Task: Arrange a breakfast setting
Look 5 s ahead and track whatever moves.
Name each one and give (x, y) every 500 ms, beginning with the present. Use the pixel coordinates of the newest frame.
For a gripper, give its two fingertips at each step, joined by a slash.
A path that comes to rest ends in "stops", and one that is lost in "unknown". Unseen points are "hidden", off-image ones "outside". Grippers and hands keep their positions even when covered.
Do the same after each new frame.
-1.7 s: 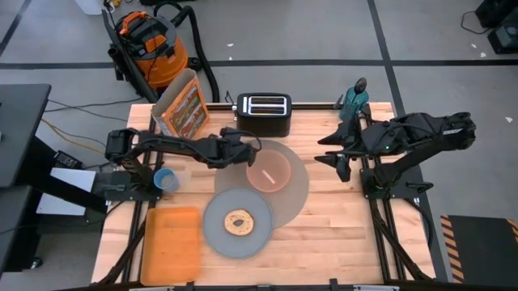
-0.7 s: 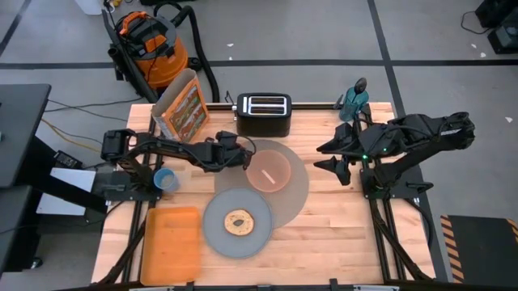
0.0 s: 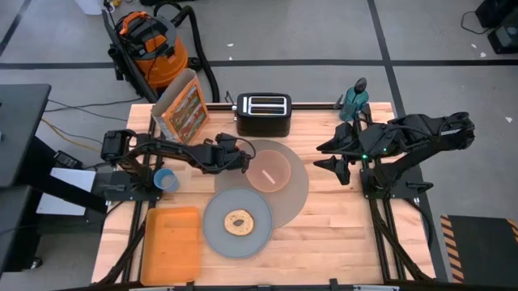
blue plastic cup: (167, 180) (167, 180) (167, 180) (167, 180) (167, 180) (167, 180) hidden hidden (167, 180) hidden (227, 166)
robot's left gripper: (232, 146)/(234, 147) (232, 148)/(233, 149) (229, 147)/(233, 148) (232, 144)/(239, 148) (221, 151)/(227, 158) (199, 183)/(205, 190) (174, 183)/(181, 188) (168, 182)/(176, 186) (172, 179)/(177, 183) (182, 180)/(182, 180) (210, 172)/(211, 172)
robot's right gripper: (314, 164)/(317, 150) (314, 164)/(317, 150) (313, 164)/(316, 150) (312, 165)/(315, 151) (312, 163)/(314, 148) (310, 163)/(312, 147) (294, 184)/(294, 168) (283, 177)/(284, 162) (279, 174)/(280, 159) (282, 159)/(283, 144) (273, 165)/(274, 144)

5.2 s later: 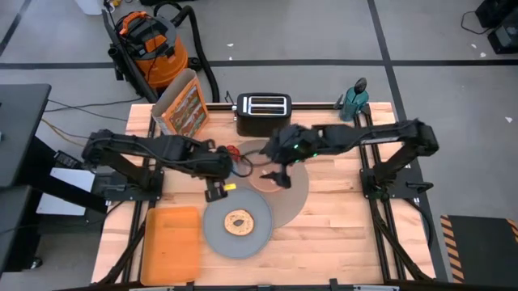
blue plastic cup: (227, 166) (240, 175) (241, 174) (241, 173) (253, 168) (283, 159) (307, 151) (302, 148) (298, 145) (294, 141) (294, 135)
robot's left gripper: (224, 174)/(224, 174) (239, 186)/(239, 186) (247, 182)/(247, 183) (246, 180)/(246, 183) (228, 165)/(230, 176) (222, 153)/(226, 163) (224, 159)/(229, 167) (226, 167)/(232, 173) (226, 170)/(232, 176) stops
robot's right gripper: (260, 177)/(259, 154) (246, 186)/(243, 162) (243, 190)/(239, 167) (242, 186)/(239, 168) (248, 180)/(246, 161) (279, 159)/(282, 143) (299, 158)/(304, 144) (299, 147)/(306, 134) (288, 151)/(295, 138) (284, 147)/(291, 135) (285, 140)/(292, 129)

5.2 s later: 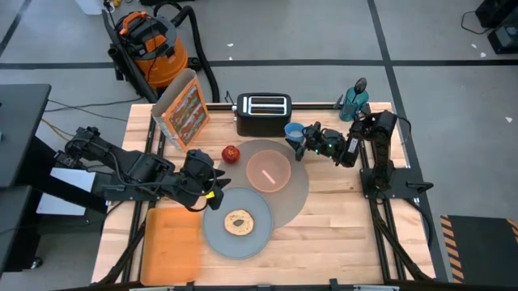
robot's left gripper: (225, 173)/(231, 180) (225, 174)/(230, 181) (225, 173)/(230, 180) (225, 173)/(230, 180) (225, 173)/(231, 180) (225, 174)/(230, 181) (224, 177)/(229, 184) (223, 168)/(229, 176) (222, 170)/(228, 179) (203, 125)/(210, 133) (168, 95)/(182, 102)
robot's right gripper: (285, 139)/(293, 128) (284, 140)/(291, 129) (284, 141)/(292, 128) (287, 142)/(295, 129) (288, 147)/(297, 134) (293, 149)/(302, 136) (302, 154)/(312, 143) (317, 161)/(327, 151) (315, 157)/(326, 148) (281, 164)/(290, 152) (269, 172)/(276, 157)

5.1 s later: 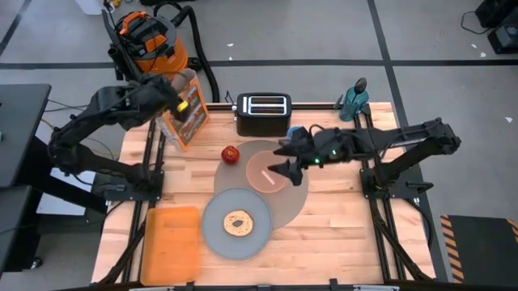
orange Cheerios box: (181, 111) (181, 111) (182, 113) (183, 112) (189, 104) (203, 105) (217, 108) (222, 111) (226, 115) (229, 119) (228, 119)
robot's left gripper: (165, 91)/(181, 98) (173, 87)/(187, 94) (185, 96)/(193, 101) (189, 102)/(189, 102) (182, 93)/(182, 93) (186, 104)/(186, 104) (190, 112)/(190, 112) (193, 120)/(193, 120) (210, 121)/(210, 121) (211, 119)/(211, 119) (207, 114)/(208, 121)
robot's right gripper: (268, 167)/(274, 153) (266, 142)/(269, 130) (267, 138)/(270, 124) (266, 134)/(267, 116) (265, 127)/(267, 108) (257, 135)/(259, 118) (254, 133)/(251, 112) (257, 128)/(254, 105) (262, 127)/(255, 107) (263, 124)/(258, 109) (262, 122)/(258, 110)

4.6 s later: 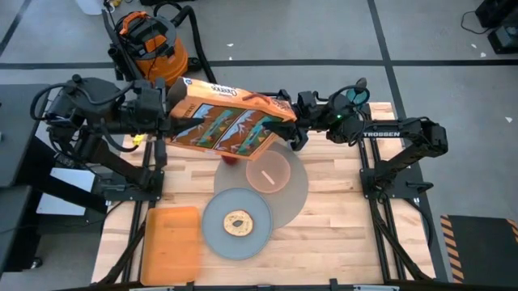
orange Cheerios box: (229, 119) (228, 120) (230, 124) (258, 136) (285, 148) (307, 156) (314, 156) (310, 155) (304, 155) (298, 156) (293, 156)
robot's left gripper: (211, 119)/(211, 120) (203, 111)/(204, 122) (173, 113)/(170, 131) (175, 122)/(171, 140) (199, 115)/(205, 129) (209, 128)/(219, 139) (216, 126)/(226, 136) stops
robot's right gripper: (263, 123)/(258, 110) (262, 123)/(258, 110) (270, 122)/(266, 110) (293, 119)/(289, 107) (326, 141)/(320, 129) (341, 149)/(337, 137) (340, 155)/(338, 144) (333, 153)/(331, 141) (327, 152)/(324, 139) (319, 154)/(315, 141) (314, 153)/(310, 140)

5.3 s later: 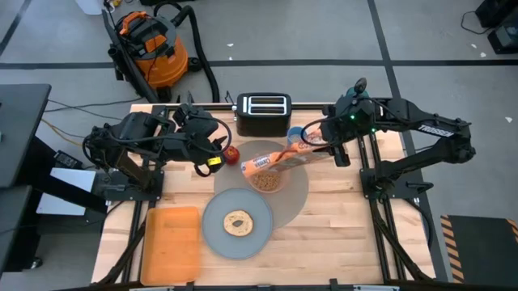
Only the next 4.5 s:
orange Cheerios box: (292, 154) (296, 153) (298, 153) (291, 154) (285, 158) (290, 151) (298, 152) (309, 152) (326, 145) (343, 139)
robot's left gripper: (217, 125)/(226, 137) (217, 125)/(226, 137) (217, 125)/(226, 137) (217, 125)/(226, 137) (217, 125)/(226, 137) (218, 125)/(228, 137) (222, 136)/(231, 149) (227, 142)/(236, 155) (242, 125)/(251, 139) (253, 108)/(261, 124)
robot's right gripper: (313, 151)/(310, 138) (314, 155)/(311, 142) (322, 153)/(319, 140) (313, 154)/(310, 141) (306, 155)/(303, 143) (312, 150)/(310, 137) (318, 151)/(317, 139) (334, 155)/(333, 142) (350, 154)/(349, 143) (371, 148)/(368, 137)

